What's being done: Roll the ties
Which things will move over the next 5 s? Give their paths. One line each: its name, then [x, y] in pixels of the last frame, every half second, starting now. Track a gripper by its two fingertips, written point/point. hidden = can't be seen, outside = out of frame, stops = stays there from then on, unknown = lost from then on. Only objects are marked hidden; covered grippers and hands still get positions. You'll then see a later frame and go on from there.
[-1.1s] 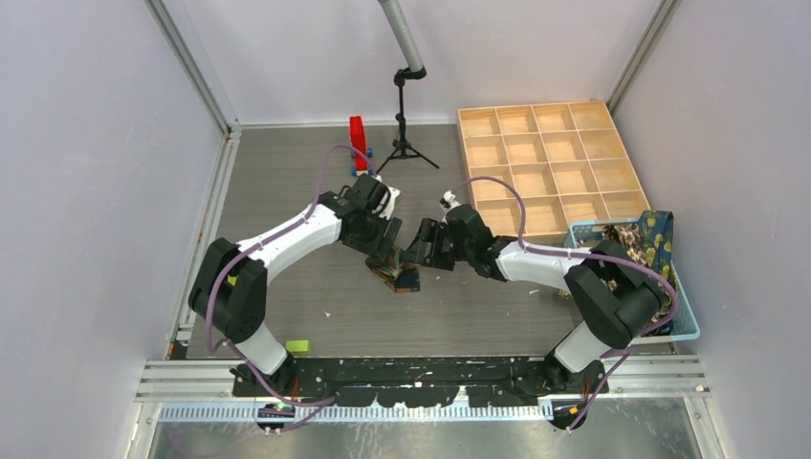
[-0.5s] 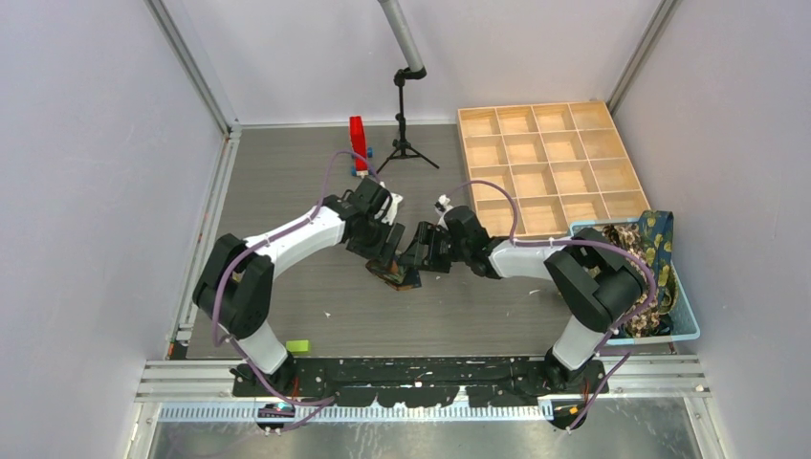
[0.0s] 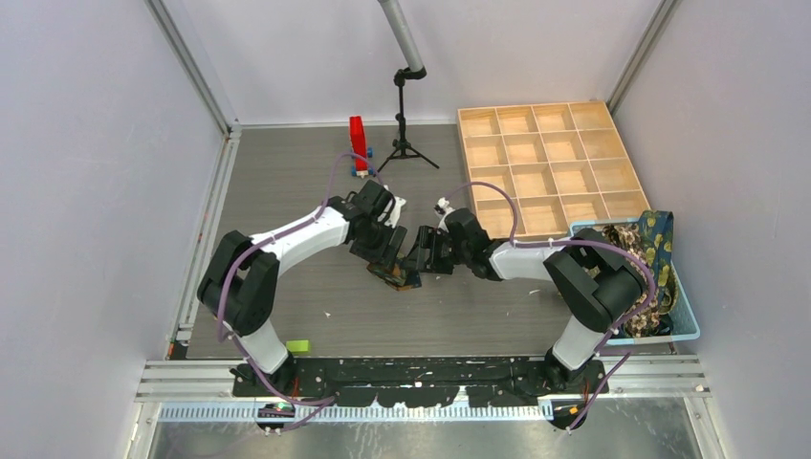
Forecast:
dark patterned rolled tie: [395, 273] [394, 273] [392, 272] [390, 271] [389, 270] [399, 242] [409, 214] [435, 182] [490, 146] [545, 109] [548, 118]
robot's left gripper: [373, 260]/[393, 268] [375, 262]/[393, 269] [375, 263]/[392, 270] [373, 262]/[394, 269] [368, 250]/[394, 258] [341, 241]/[370, 249] [313, 258]/[343, 269] [304, 260]/[342, 273] [301, 260]/[342, 270] [300, 267]/[341, 274] [302, 268]/[342, 275]
robot's right gripper: [403, 265]/[421, 268] [399, 264]/[414, 268] [396, 264]/[404, 267] [395, 264]/[402, 267] [395, 263]/[401, 266] [395, 258]/[401, 261] [399, 239]/[405, 243] [452, 167]/[455, 172] [523, 128]/[526, 135] [554, 106]/[556, 113] [554, 120]/[556, 127]

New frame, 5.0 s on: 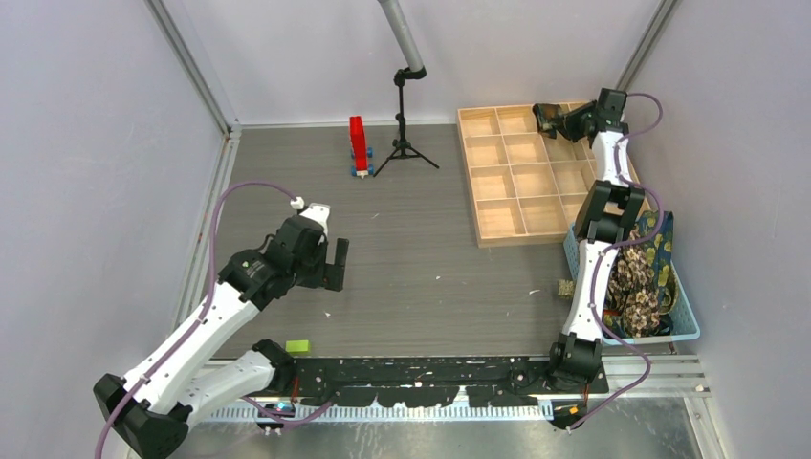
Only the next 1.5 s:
robot's right gripper: [554, 120]/[556, 127] [556, 109]/[562, 127] [562, 81]/[569, 106] [533, 55]/[546, 82]

